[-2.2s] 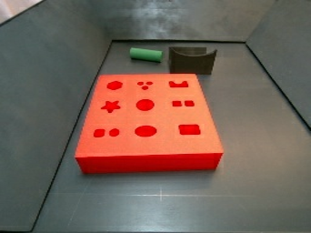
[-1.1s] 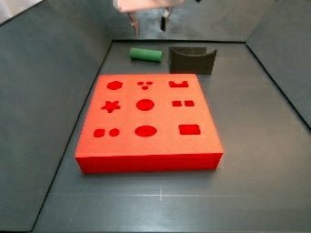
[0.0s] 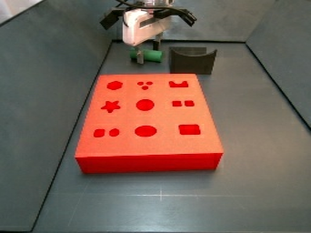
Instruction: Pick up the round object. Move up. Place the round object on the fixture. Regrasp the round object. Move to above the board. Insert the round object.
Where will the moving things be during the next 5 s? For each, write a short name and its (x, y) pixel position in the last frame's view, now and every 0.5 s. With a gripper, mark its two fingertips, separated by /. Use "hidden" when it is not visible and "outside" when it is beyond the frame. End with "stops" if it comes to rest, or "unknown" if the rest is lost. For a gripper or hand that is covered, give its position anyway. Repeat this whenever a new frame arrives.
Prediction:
green cylinder: (146, 55) (146, 55) (146, 55) (147, 54) (146, 54) (146, 50) (146, 41) (146, 27) (146, 12) (146, 2) hidden
gripper: (156, 54)/(143, 63) (153, 54)/(140, 63) (154, 52)/(141, 61) (150, 55)/(144, 59) (150, 54)/(144, 58) (149, 52)/(143, 56) (149, 40)/(143, 44) (150, 29)/(143, 32) (150, 14)/(143, 17) outside outside

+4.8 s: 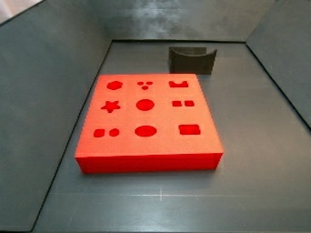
green cylinder: hidden hidden hidden (183, 0) (190, 3) (192, 19) (190, 42) (191, 52) stops
gripper: outside outside outside (192, 1)/(178, 2) (200, 3)/(186, 3) (199, 24)/(185, 24) (197, 45)/(184, 45) (198, 53)/(186, 53) (208, 43)/(180, 43) (213, 21)/(182, 20) (220, 3)/(186, 0)

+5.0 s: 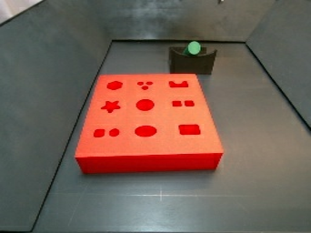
green cylinder: (190, 53) (190, 53) (190, 53) (190, 53) (190, 53) (190, 53) (190, 53) (190, 53) (190, 53) (190, 53) (184, 26)
gripper: (220, 3)/(186, 0) (223, 2)/outside (221, 2)/outside outside outside outside (213, 8)/(180, 6) (208, 31)/(178, 30) (205, 48)/(177, 48) (197, 50)/(184, 49) (191, 29)/(177, 29)

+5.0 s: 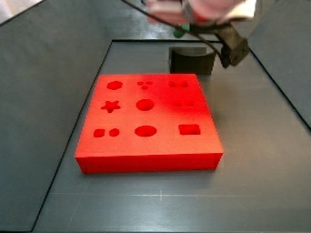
green cylinder: (184, 26) (178, 4) hidden hidden hidden hidden hidden hidden (157, 0) (159, 23) (161, 46)
gripper: (191, 29)/(177, 29) (186, 6)/(171, 5) outside outside outside outside outside outside outside (167, 5)/(139, 2) (170, 38)/(145, 35)

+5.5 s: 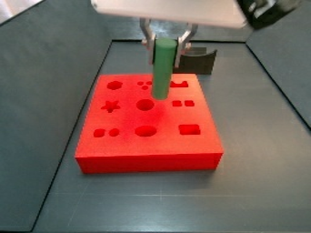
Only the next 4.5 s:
green cylinder: (163, 69) (157, 73) (151, 77) (145, 80) (144, 81) (144, 82) (145, 83) (147, 84) (150, 97) (140, 105)
gripper: (176, 66)/(154, 64) (165, 69)/(144, 67) (164, 75)/(143, 72) (158, 77)/(137, 74) (156, 79)/(136, 76) (157, 79)/(136, 76) (158, 80)/(138, 76) (159, 81)/(138, 77) (162, 93)/(142, 89) (152, 103)/(134, 100)

